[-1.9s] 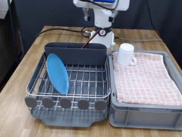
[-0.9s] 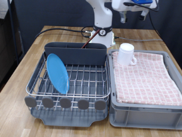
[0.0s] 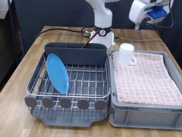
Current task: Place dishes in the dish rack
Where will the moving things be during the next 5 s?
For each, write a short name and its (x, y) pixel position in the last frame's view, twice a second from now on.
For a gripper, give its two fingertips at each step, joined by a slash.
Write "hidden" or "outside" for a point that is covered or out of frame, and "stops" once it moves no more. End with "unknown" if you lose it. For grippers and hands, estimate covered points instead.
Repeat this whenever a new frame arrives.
white mug: (126, 55) (126, 55) (126, 55) (126, 55) (126, 55) (126, 55) (126, 55) (127, 54) (129, 51) (131, 44) (133, 37)
gripper: (138, 30)/(151, 26) (138, 35)/(151, 31) (140, 38)/(152, 33) (139, 47)/(151, 42) (136, 55)/(147, 50) (132, 60)/(143, 54) (130, 62)/(141, 56) (132, 61)/(137, 59) (134, 59)/(135, 59) (137, 51)/(138, 51) (138, 45)/(139, 44)

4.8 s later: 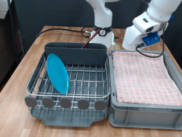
white mug: (133, 39) (133, 36) (127, 40) (119, 49) (118, 54) (119, 59) (113, 66) (113, 72) (111, 83) (107, 92) (103, 97)
gripper: (138, 46)/(139, 46) (139, 43)/(141, 43) (134, 47)/(135, 47) (124, 57)/(126, 57) (125, 61)/(126, 60) (125, 66)/(127, 66) (117, 73)/(119, 73) (117, 78)/(119, 79) (116, 90)/(118, 90) (110, 99)/(112, 99) (106, 103)/(108, 104)

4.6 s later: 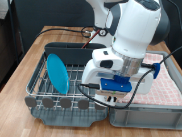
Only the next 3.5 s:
white mug: (106, 94) (102, 97) (99, 97) (100, 101) (102, 101) (102, 102) (101, 107) (100, 112)
gripper: (109, 100)/(111, 101) (106, 104)/(108, 104) (101, 104)/(103, 104) (101, 108)/(104, 108) (104, 107)/(106, 107) (104, 107)/(106, 108) (100, 108)/(109, 109) (94, 106)/(116, 107)

